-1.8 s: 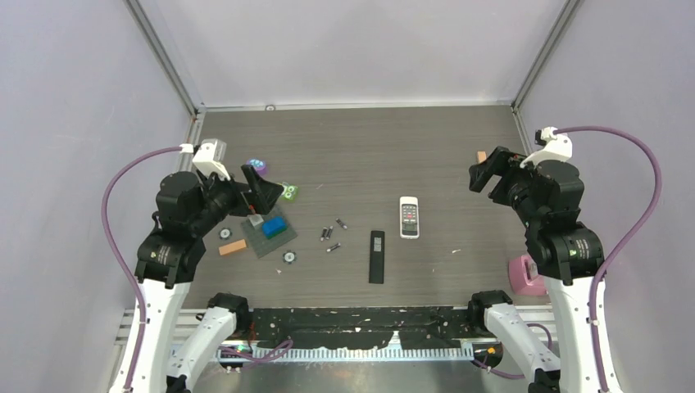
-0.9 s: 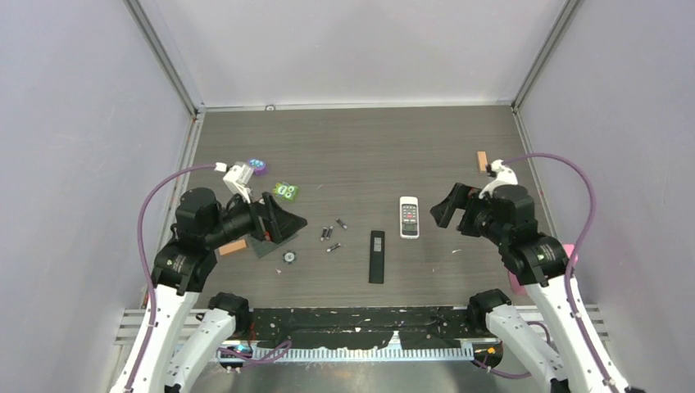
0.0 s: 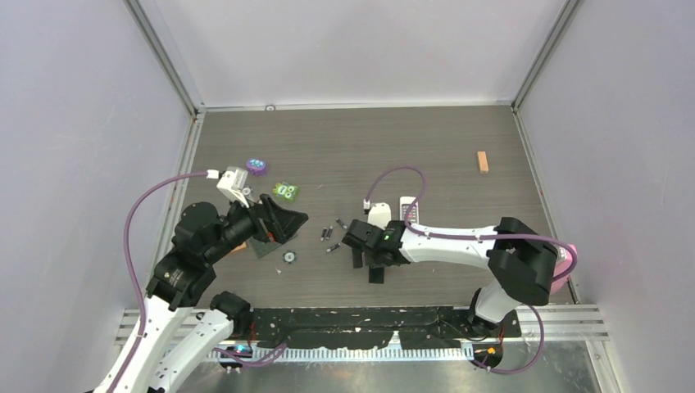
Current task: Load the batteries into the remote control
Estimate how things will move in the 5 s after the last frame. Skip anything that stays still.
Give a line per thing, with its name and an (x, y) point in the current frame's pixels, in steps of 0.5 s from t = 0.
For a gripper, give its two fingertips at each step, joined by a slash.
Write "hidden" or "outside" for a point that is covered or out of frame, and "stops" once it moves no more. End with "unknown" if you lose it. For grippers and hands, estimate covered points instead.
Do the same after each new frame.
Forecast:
black remote control: (377, 256) (377, 256) (371, 245) (350, 228) (338, 224) (333, 225) (330, 222) (327, 214) (321, 205) (319, 202) (317, 208)
black battery cover: (377, 271) (377, 271) (372, 261) (355, 247) (347, 244) (344, 245) (343, 241) (341, 232) (339, 222) stops
robot's left gripper: (283, 209)/(307, 214) (281, 210)/(305, 214) (282, 211)/(306, 215) (305, 213)/(324, 215) (326, 216)/(340, 215) (330, 212)/(334, 210) (330, 210)/(332, 209) (320, 193)/(320, 193) (312, 185)/(312, 185) (308, 183)/(307, 182) (303, 189)/(302, 187)
robot's right gripper: (363, 259)/(391, 257) (366, 265)/(387, 264) (367, 259)/(381, 258) (345, 237)/(357, 231) (336, 239)/(346, 230) (332, 241)/(342, 231) (329, 238)/(352, 222) (332, 220)/(346, 218) (329, 210)/(333, 212) stops

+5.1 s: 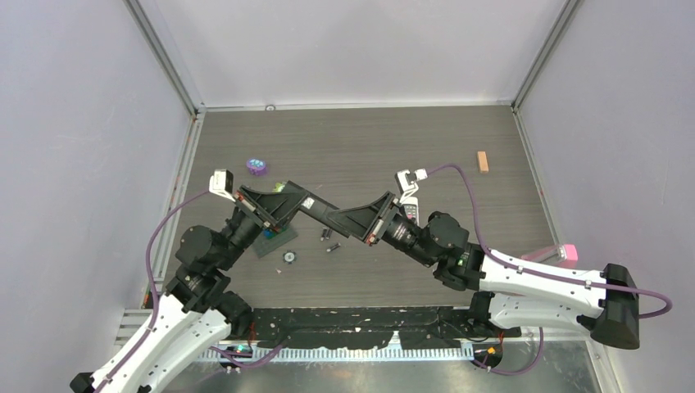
black remote control: (317, 208) (318, 214) (318, 217) (305, 199) (300, 194) (299, 199) (298, 198) (295, 196) (290, 197) (283, 215) (278, 234)
black battery cover: (338, 224) (339, 228) (340, 230) (328, 208) (323, 201) (321, 206) (320, 207) (316, 238) (313, 276) stops
robot's left gripper: (303, 190)/(302, 188) (302, 197)/(301, 195) (302, 198)/(301, 197) (281, 179)/(280, 178) (285, 182)/(284, 180) (283, 185)/(283, 184) (281, 182)/(282, 181) (280, 179)/(282, 178) (280, 183)/(283, 182) (269, 200)/(272, 200) (274, 221)/(278, 224)
robot's right gripper: (329, 213)/(330, 214) (329, 218)/(330, 219) (332, 220)/(333, 220) (337, 211)/(342, 214) (329, 196)/(339, 200) (328, 207)/(332, 209) (326, 206)/(331, 209) (329, 204)/(335, 208) (341, 221)/(351, 225) (341, 240)/(358, 237) (325, 244)/(339, 239)

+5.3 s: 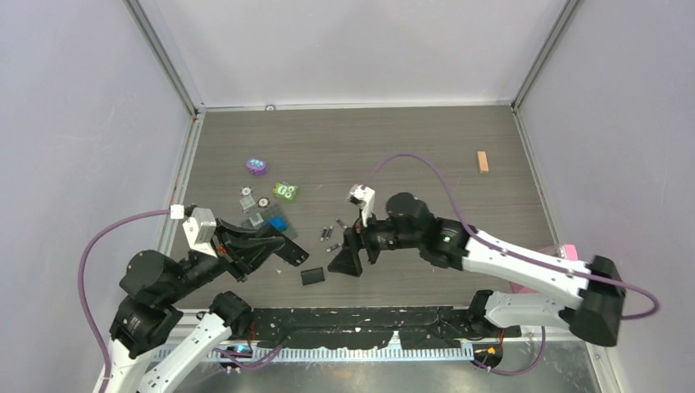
black remote control: (282, 244) (299, 258) (305, 256) (300, 246) (287, 235) (258, 219) (238, 218) (231, 218) (233, 219) (256, 218) (289, 214)
small dark battery: (333, 248) (333, 248) hidden hidden hidden (333, 248) hidden hidden hidden hidden (338, 215)
robot's left gripper: (281, 233)/(283, 237) (304, 245)/(304, 250) (305, 240)/(306, 246) (306, 231)/(306, 239) (301, 219)/(302, 220) (259, 204)/(262, 204) (232, 203)/(236, 202) (228, 204)/(232, 203) (229, 204)/(232, 203) (252, 204)/(255, 204) (296, 197)/(298, 198)
robot's right gripper: (329, 267)/(342, 247) (313, 285)/(313, 251) (304, 274)/(304, 269) (296, 264)/(298, 260) (296, 262)/(308, 244) (322, 246)/(337, 232) (329, 252)/(332, 237) (333, 254)/(335, 242) (332, 247)/(332, 246) (341, 241)/(341, 240) (342, 214)/(343, 213)

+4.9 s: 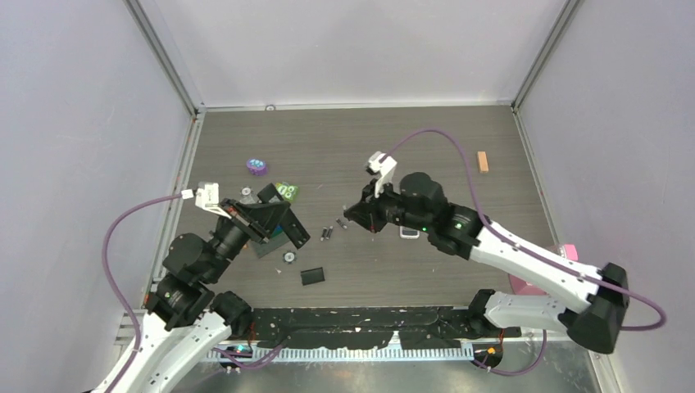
black remote control: (283, 216) (303, 210) stops
small dark battery: (346, 213) (318, 220) (315, 225) (316, 227) (319, 229) stops
robot's left gripper: (285, 200)/(287, 200) (305, 193)/(306, 193) stops
robot's right gripper: (346, 213)/(347, 212) (319, 222)/(320, 220) (314, 222)/(316, 220) (313, 227)/(315, 224) (315, 229)/(318, 226) (316, 232)/(319, 228) (315, 235)/(323, 226) (314, 226)/(331, 211) (317, 216)/(341, 207) (307, 224)/(327, 219) (305, 228)/(322, 226)

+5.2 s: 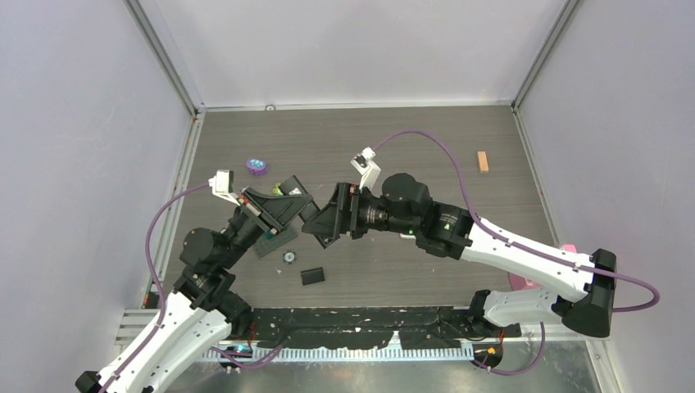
robot's right gripper: (304, 227)/(322, 226) (306, 218)/(321, 220) (308, 221)/(318, 222) (310, 222)/(315, 223) (311, 222)/(314, 222) (308, 222)/(318, 223) (314, 219)/(320, 220) stops

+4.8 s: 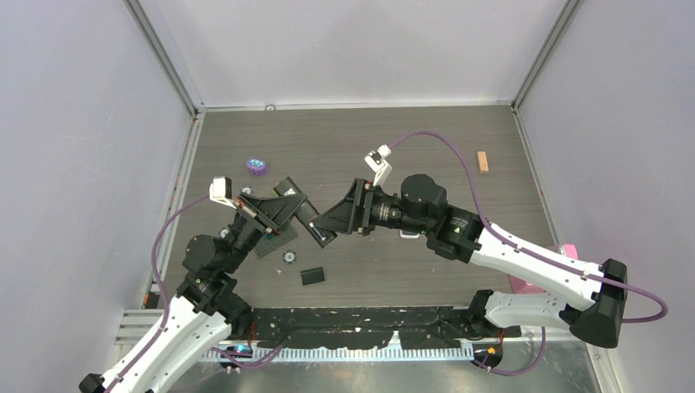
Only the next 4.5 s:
black remote control: (305, 212) (293, 228) (286, 236) (283, 237) (281, 237) (281, 237) (281, 237) (281, 237) (282, 237) (290, 236)
small dark battery: (318, 231) (307, 244) (298, 252) (295, 253) (293, 253) (293, 253) (293, 253) (293, 253) (294, 253) (301, 253)
small dark battery: hidden (324, 235) (324, 235) (324, 235) (324, 235) (324, 235) (323, 235) (318, 235) (307, 235) (307, 235)
robot's left gripper: (305, 194)/(304, 193) (291, 210)/(291, 209) (281, 222)/(282, 221) (279, 222)/(281, 221) (279, 222)/(280, 221) (278, 221)/(280, 220) (278, 221)/(280, 220) (278, 221)/(280, 220) (278, 221)/(280, 220) (286, 220)/(287, 219)
robot's right gripper: (315, 222)/(326, 222) (340, 211)/(352, 212) (331, 227)/(341, 227) (335, 228)/(344, 228) (331, 230)/(340, 230) (328, 230)/(337, 231) (326, 229)/(335, 230) (323, 231)/(331, 231) (330, 231)/(332, 231) (373, 251)/(375, 252)

